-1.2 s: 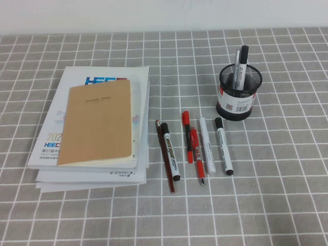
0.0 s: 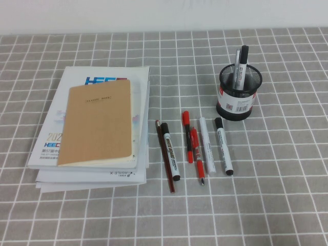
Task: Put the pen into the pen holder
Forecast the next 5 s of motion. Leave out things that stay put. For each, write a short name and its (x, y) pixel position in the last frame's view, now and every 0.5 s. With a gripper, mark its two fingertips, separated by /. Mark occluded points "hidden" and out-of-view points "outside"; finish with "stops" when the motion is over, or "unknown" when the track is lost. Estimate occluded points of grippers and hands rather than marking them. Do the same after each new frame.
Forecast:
white marker with black cap: (224, 146) (224, 146) (224, 146) (224, 146) (224, 146) (222, 147) (219, 140) (213, 105) (231, 79) (249, 54) (239, 70)
robot's right gripper: outside outside (318, 156)/(318, 156) (249, 154)/(249, 154) (209, 142)/(220, 139) (212, 140)/(224, 137) (214, 146)/(220, 145) (207, 104)/(213, 102) (251, 51)/(257, 50) (244, 53)/(249, 52) (247, 56)/(261, 54)

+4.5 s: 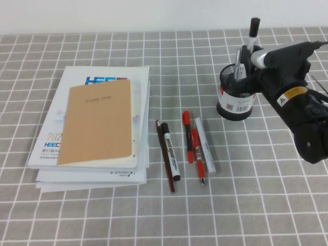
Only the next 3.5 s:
white marker with black cap: (249, 54) (239, 70) (232, 82) stops
robot's right gripper: (244, 53)/(249, 52) (247, 56)/(261, 54) (287, 65)/(288, 65) outside outside outside outside outside

